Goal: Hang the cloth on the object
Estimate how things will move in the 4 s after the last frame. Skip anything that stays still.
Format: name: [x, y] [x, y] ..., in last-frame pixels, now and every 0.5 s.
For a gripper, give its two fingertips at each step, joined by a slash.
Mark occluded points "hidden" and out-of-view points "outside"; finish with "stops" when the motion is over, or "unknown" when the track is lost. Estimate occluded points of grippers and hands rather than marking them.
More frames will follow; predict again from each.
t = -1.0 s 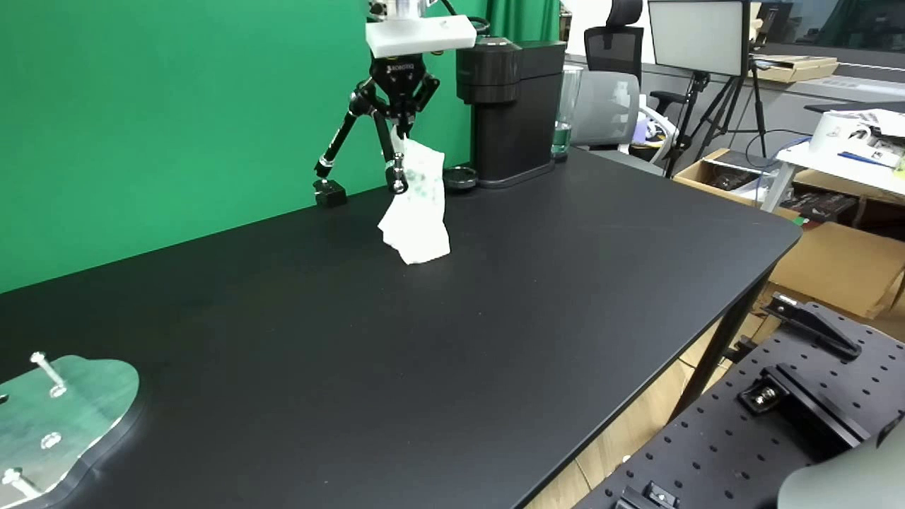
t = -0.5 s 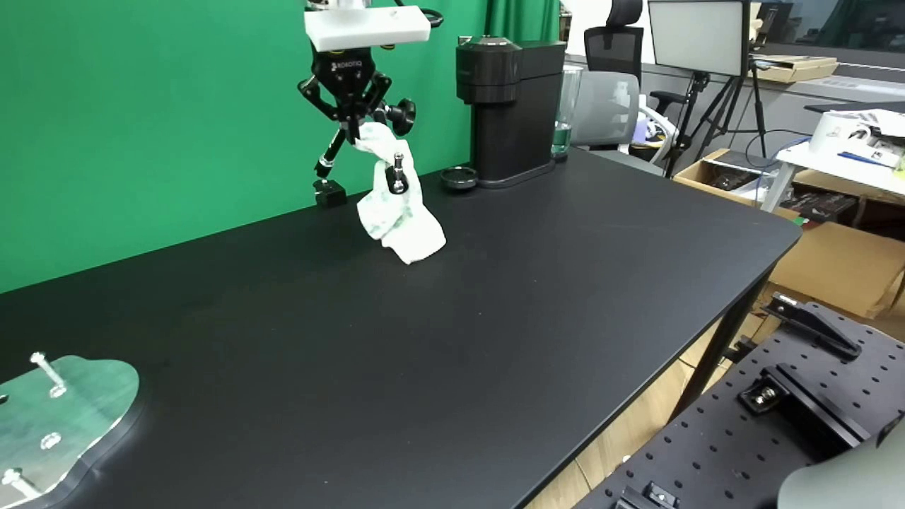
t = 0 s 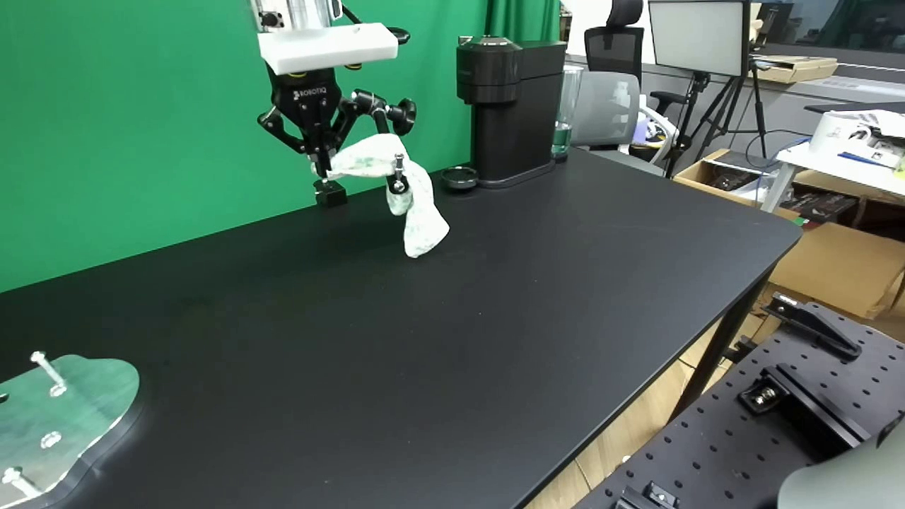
gripper: [326, 173]/[325, 174] [336, 194]/[335, 195] [349, 212]/[348, 212] [354, 216]/[353, 216] [360, 223]/[359, 223] [366, 234]/[361, 237] [374, 224]/[344, 243] [361, 198]/[315, 231] [352, 174]/[304, 206]

